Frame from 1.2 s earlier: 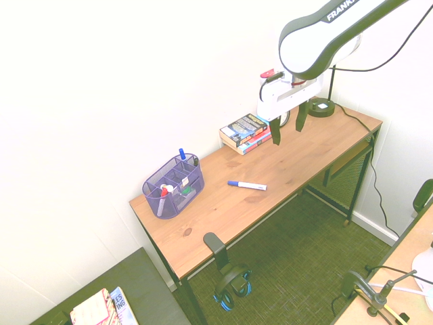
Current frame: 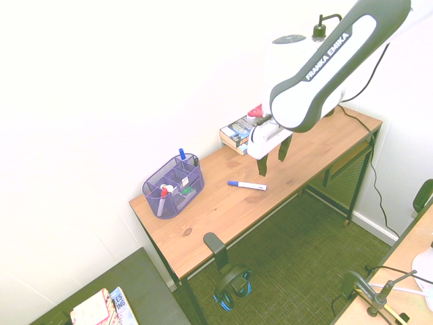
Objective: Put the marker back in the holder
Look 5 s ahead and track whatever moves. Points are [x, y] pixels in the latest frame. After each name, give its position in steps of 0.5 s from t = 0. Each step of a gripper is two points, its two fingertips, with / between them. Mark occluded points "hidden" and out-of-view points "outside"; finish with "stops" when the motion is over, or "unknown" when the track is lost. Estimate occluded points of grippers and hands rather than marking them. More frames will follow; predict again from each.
white marker with blue cap: [247, 185] [247, 185] [247, 185] [247, 185] [246, 183] [241, 176] [237, 169] [217, 159] [178, 167] [144, 185] [136, 195]
robot gripper: [263, 176]/[281, 161] [255, 185]/[272, 171] [249, 192]/[266, 179] [251, 194]/[266, 182] [249, 192]/[261, 183] [245, 184]/[254, 177] [241, 176]/[248, 171] [222, 165]/[228, 161] [178, 170]/[185, 168] [140, 185]/[148, 186] [132, 195]/[140, 197]

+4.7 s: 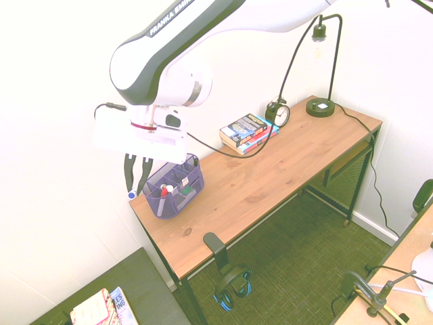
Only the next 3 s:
white marker with blue cap: [133, 193] [139, 196] [142, 198] [144, 199] [145, 198] [144, 196] [144, 195]
robot gripper: [129, 193]/[138, 194] [134, 197]/[141, 200] [137, 199]/[144, 202] [140, 200]/[146, 204] [138, 192]/[148, 198] [135, 182]/[150, 190] [133, 172]/[151, 182]

